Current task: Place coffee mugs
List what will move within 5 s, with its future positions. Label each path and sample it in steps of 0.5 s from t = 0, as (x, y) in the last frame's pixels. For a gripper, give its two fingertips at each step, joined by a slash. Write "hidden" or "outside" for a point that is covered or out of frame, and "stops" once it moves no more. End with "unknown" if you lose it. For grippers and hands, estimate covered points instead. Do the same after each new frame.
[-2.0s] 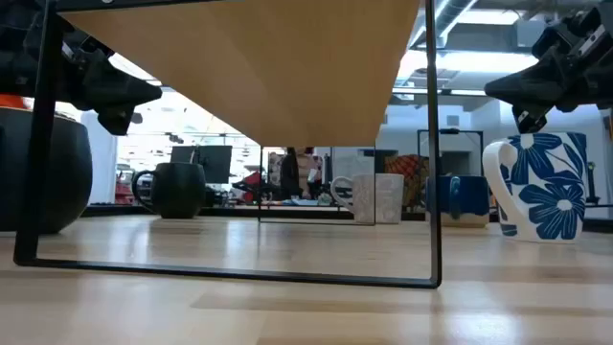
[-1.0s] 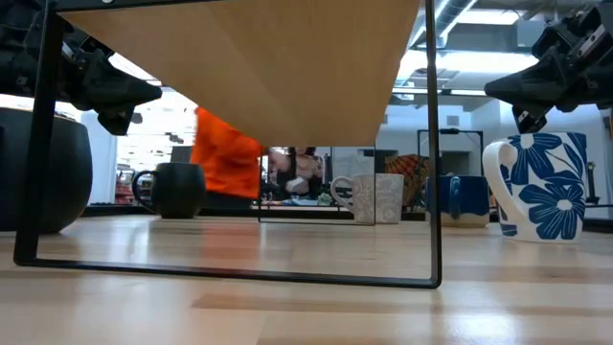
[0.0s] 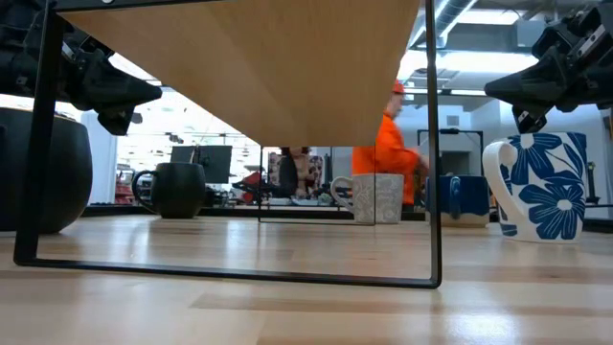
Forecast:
robot's right gripper: (491, 88)/(490, 90) (491, 88)/(490, 91) (491, 88)/(490, 91) (491, 88)/(490, 91) (491, 88)/(490, 91) (491, 88)/(490, 91) (491, 88)/(490, 91) (491, 88)/(490, 90) (491, 88)/(490, 91) (515, 3)/(514, 6) (417, 83)/(420, 88)

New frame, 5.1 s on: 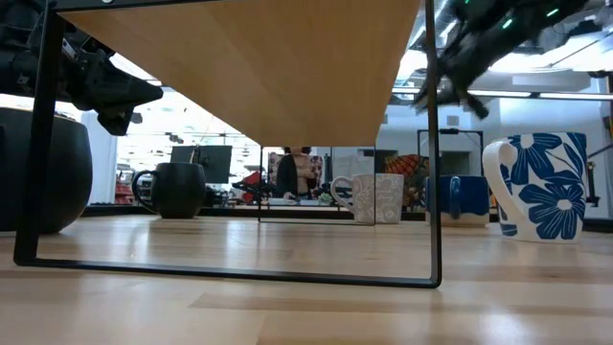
white patterned mug: (371, 198) (371, 198) (371, 198) (375, 156) (379, 95) hidden hidden hidden hidden hidden hidden
robot's left gripper: (185, 91)/(185, 91) (185, 91)/(185, 91) (185, 91)/(185, 91) (185, 91)/(185, 91) (185, 91)/(185, 91) (185, 91)/(185, 91) (185, 90)/(185, 90) (187, 81)/(187, 81) (187, 57)/(188, 42) (195, 93)/(210, 87) (195, 147)/(209, 148)
robot's right gripper: (411, 104)/(417, 110) (386, 149)/(403, 161) (389, 177)/(406, 184) (401, 159)/(402, 159) (399, 29)/(400, 30) (380, 66)/(381, 67) (369, 84)/(370, 85) (362, 79)/(369, 84) (382, 39)/(387, 46) (394, 15)/(399, 23) (390, 19)/(395, 27)

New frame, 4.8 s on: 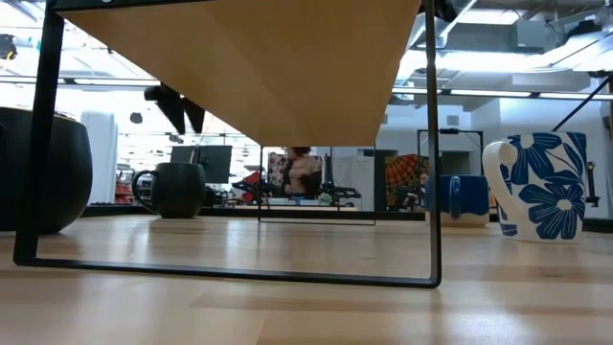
black round mug: (171, 190) (171, 190) (170, 177) hidden hidden hidden hidden hidden hidden hidden hidden
robot's left gripper: (198, 129)/(213, 128) (198, 168)/(212, 169) (205, 175)/(207, 175) (234, 91)/(235, 91) (270, 18)/(270, 18) (287, 52)/(288, 51) (286, 56)/(286, 56) (289, 70)/(289, 68) (290, 73)/(290, 68) (294, 55)/(295, 46) outside
robot's right gripper: (391, 19)/(396, 27) (390, 19)/(395, 26) (390, 19)/(395, 26) (385, 14)/(389, 21) (384, 13)/(389, 21) (384, 11)/(389, 19) (384, 11)/(389, 18) (384, 11)/(389, 18) (384, 11)/(389, 18) (384, 10)/(388, 18) (408, 13)/(411, 20)

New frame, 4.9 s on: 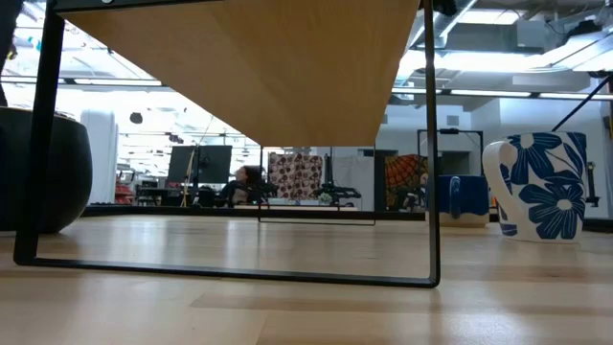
white mug with blue flowers: (537, 187) (537, 187) (537, 187) (537, 187) (537, 187) (537, 187) (537, 187) (537, 187) (537, 187) (522, 124) (500, 31)
robot's right gripper: (397, 13)/(400, 21) (436, 11)/(439, 20) (438, 9)/(441, 20) (541, 85)/(547, 89) (546, 131)/(567, 137) (547, 164)/(566, 166) (543, 101)/(545, 101) (556, 125)/(564, 129) (531, 163)/(551, 169) (550, 146)/(552, 147) outside

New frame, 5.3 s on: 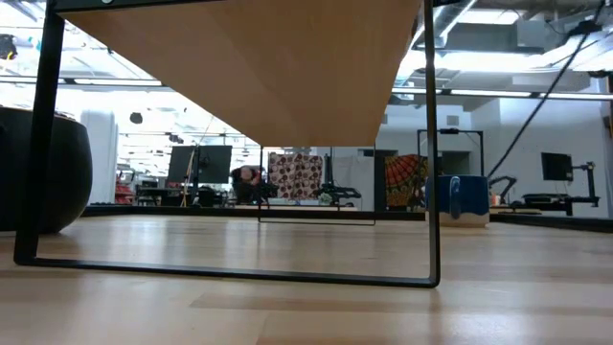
robot's right gripper: (417, 12)/(418, 14) (397, 37)/(399, 40) (389, 38)/(392, 42) (380, 41)/(384, 45) (380, 41)/(384, 45) (382, 41)/(386, 45) (379, 39)/(382, 43) (376, 34)/(385, 45) (385, 26)/(400, 46) (440, 18)/(450, 33) (496, 63)/(513, 81)

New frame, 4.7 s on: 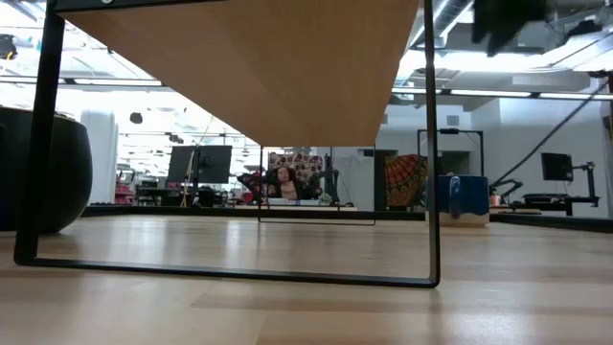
orange mug: hidden hidden hidden hidden hidden (586, 8) (487, 8) (411, 8) (385, 9) stops
wooden shelf with black metal legs: (239, 129) (239, 129) (239, 129) (239, 129) (239, 129) (239, 129) (239, 129) (233, 129) (225, 129) stops
robot's right gripper: (475, 43)/(487, 56) (497, 63)/(513, 81) outside outside outside outside outside outside outside outside outside

